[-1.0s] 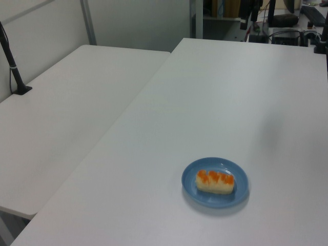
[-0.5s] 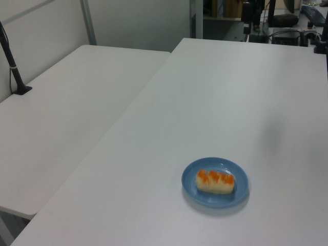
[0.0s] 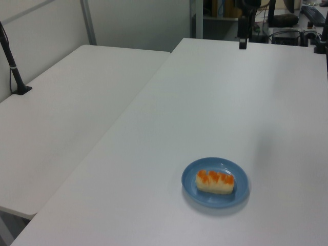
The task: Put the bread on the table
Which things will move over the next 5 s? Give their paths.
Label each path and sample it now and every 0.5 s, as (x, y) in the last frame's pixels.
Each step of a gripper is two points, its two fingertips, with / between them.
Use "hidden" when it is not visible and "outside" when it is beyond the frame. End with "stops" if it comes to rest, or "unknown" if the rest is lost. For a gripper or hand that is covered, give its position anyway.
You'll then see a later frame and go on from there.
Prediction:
toy bread loaf: (215, 182) (215, 182) (215, 182) (215, 182) (216, 172) (221, 120) (234, 75) (245, 73) (241, 79) stops
gripper: (248, 39)/(243, 49) (229, 93)/(228, 104) (222, 144)/(219, 159) (224, 168)/(220, 185) (218, 179)/(216, 188) (224, 117)/(222, 123) (241, 72)/(239, 76) (248, 75)/(246, 79) (245, 78)/(242, 84) (251, 53)/(242, 62) (259, 25)/(247, 33)

